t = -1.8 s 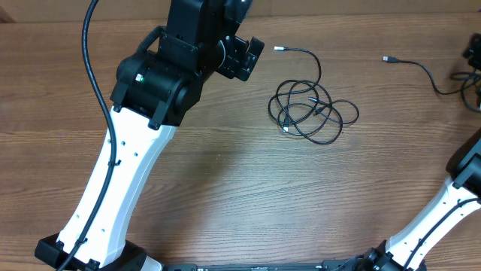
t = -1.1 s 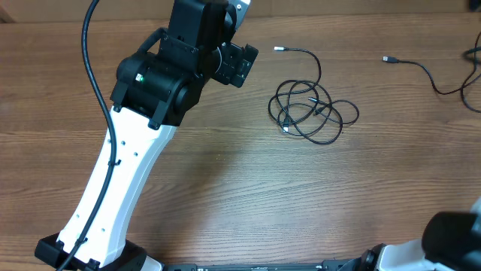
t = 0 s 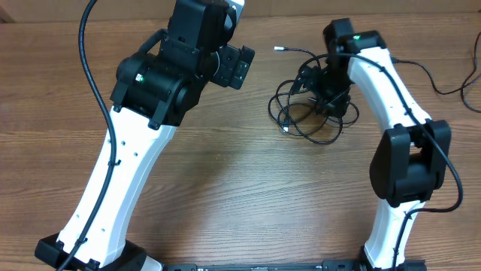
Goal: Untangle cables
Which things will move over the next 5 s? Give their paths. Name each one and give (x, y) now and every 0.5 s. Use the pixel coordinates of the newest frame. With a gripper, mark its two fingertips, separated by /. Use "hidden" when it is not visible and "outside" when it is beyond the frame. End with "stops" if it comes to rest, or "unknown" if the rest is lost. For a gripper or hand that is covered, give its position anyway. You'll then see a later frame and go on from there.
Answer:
black cable with silver plugs: (310, 102) (309, 102) (301, 103) (304, 105) (281, 66) (291, 50) (310, 51) (306, 75) (330, 81) (326, 122) (323, 173)
short cable with black plugs: (304, 113) (304, 113) (299, 115) (297, 111) (272, 66) (280, 45) (296, 52) (293, 90) (317, 93) (306, 129) (299, 174)
robot's left gripper: (193, 34)/(240, 55) (191, 42)/(236, 63) (186, 44)/(232, 65) (185, 44)/(231, 65) (176, 42)/(222, 61) (169, 42)/(216, 60) (177, 27)/(225, 45) (254, 8)/(285, 49) (260, 45)/(268, 92) (277, 39)/(278, 81) (268, 30)/(270, 73)
robot's right gripper: (293, 96)/(323, 115) (276, 135)/(305, 131) (285, 133)/(285, 133) (281, 99)/(281, 99) outside outside outside outside outside stops

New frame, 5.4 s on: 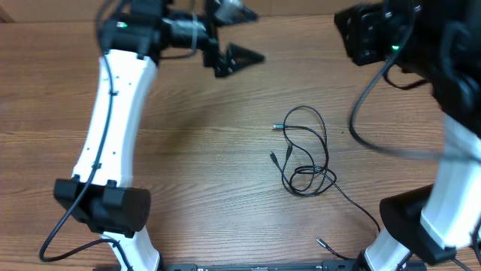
black cable with silver plugs: (327, 181) (327, 181) (327, 181) (327, 181) (327, 181) (327, 181) (308, 135) (289, 94) (292, 75) (313, 109) (304, 79)
short cable with black plugs: (301, 173) (301, 173) (301, 173) (301, 173) (301, 173) (300, 174) (289, 128) (259, 109) (265, 113) (281, 138) (269, 100)
robot's left gripper: (254, 16)/(263, 55) outside/(234, 29) (197, 7)/(227, 40) (196, 19)/(225, 52) (193, 26)/(222, 60) (190, 26)/(219, 60) (190, 26)/(219, 60) (190, 30)/(219, 63) (192, 31)/(221, 64) (193, 35)/(221, 68) (193, 30)/(221, 64)
robot's right gripper: (338, 22)/(362, 17) (305, 114)/(326, 109) (271, 177)/(280, 164) (276, 186)/(288, 159) (300, 167)/(315, 140) (302, 180)/(302, 179) (290, 82)/(290, 82) (328, 47)/(328, 46) (281, 17)/(281, 17) (341, 47)/(341, 47) (303, 24)/(303, 24)

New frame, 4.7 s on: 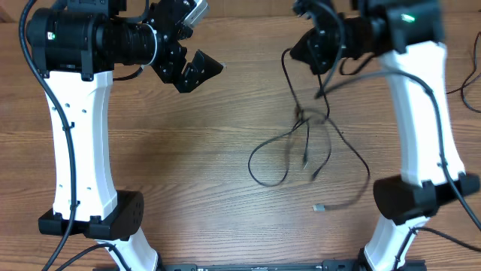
black cable with silver plugs: (323, 124) (293, 48) (341, 94) (346, 60) (353, 77) (362, 62) (365, 63) (357, 63) (345, 49) (363, 36) (391, 30)
short cable with black plugs: (289, 149) (258, 68) (313, 129) (318, 69) (324, 101) (335, 72) (347, 68) (315, 70) (254, 54) (199, 42) (110, 55)
robot's left gripper: (193, 35)/(221, 68) (206, 24)/(233, 60) (248, 35)/(262, 72) (272, 54)/(288, 81) (280, 45)/(302, 68) (301, 57)/(322, 82) (312, 48)/(333, 74) (350, 80)/(350, 80) (205, 35)/(205, 35) (140, 36)/(140, 36) (66, 45)/(66, 45)
robot's right gripper: (294, 54)/(294, 54) (328, 3)/(328, 3) outside outside outside outside outside outside outside outside outside

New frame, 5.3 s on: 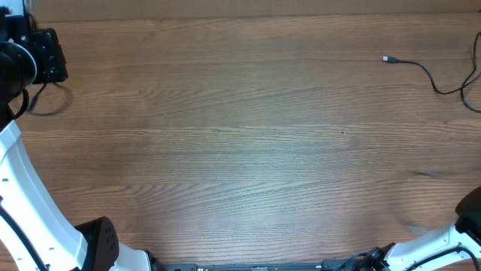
black cable with silver plugs: hidden (458, 139) (445, 145) (451, 126) (462, 109) (460, 101) (458, 106) (458, 111) stops
short cable with black plugs: (38, 75) (126, 45) (170, 46) (194, 47) (197, 48) (195, 56) (195, 58) (223, 40) (248, 39) (248, 44) (245, 36)
robot's left gripper: (50, 45)/(51, 45) (97, 23)/(97, 23) (150, 12)/(150, 12) (189, 19)/(189, 19) (190, 19)/(190, 19) (189, 32)/(189, 32) (189, 36)/(189, 36) (209, 3)/(209, 3) (251, 3)/(251, 3) (247, 5)/(247, 5) outside
robot's right gripper: outside outside outside outside outside outside (459, 91)/outside (392, 64)/(410, 67) (306, 64)/(314, 59) (278, 57)/(284, 49) (251, 55)/(254, 43)

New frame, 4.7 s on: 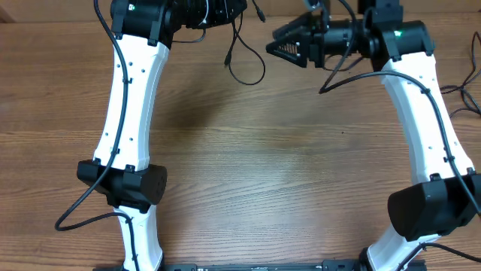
short cable with black plugs: (244, 41) (246, 33) (247, 24) (244, 35) (249, 46) (257, 50) (265, 53) (309, 41) (430, 58) hidden hidden
robot's left gripper: (244, 3)/(245, 3) outside (253, 0)/(253, 0) (254, 1)/(254, 1) outside (261, 2)/(261, 2) (228, 1)/(262, 5) outside/(195, 3) (149, 8)/(197, 16) (140, 16)/(189, 22) (137, 20)/(187, 26)
robot's right gripper: (268, 48)/(272, 37) (243, 58)/(246, 44) (245, 46)/(251, 30) (258, 28)/(267, 13) (250, 35)/(259, 20) (243, 32)/(243, 32) (248, 30)/(248, 30) outside outside outside outside

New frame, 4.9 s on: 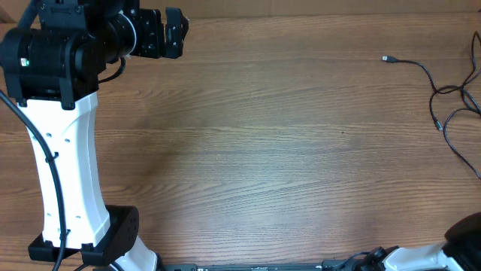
robot's left gripper: (137, 20)/(187, 26) (137, 20)/(187, 26) (134, 10)/(184, 16) outside outside (106, 4)/(161, 8) (106, 12)/(161, 15) stops
robot's right gripper: outside outside outside outside (410, 24)/outside (345, 216)/(403, 168) (370, 220)/(460, 201) (400, 132)/(452, 137) (374, 144)/(413, 150) (368, 152)/(404, 159) (368, 152)/(404, 159)

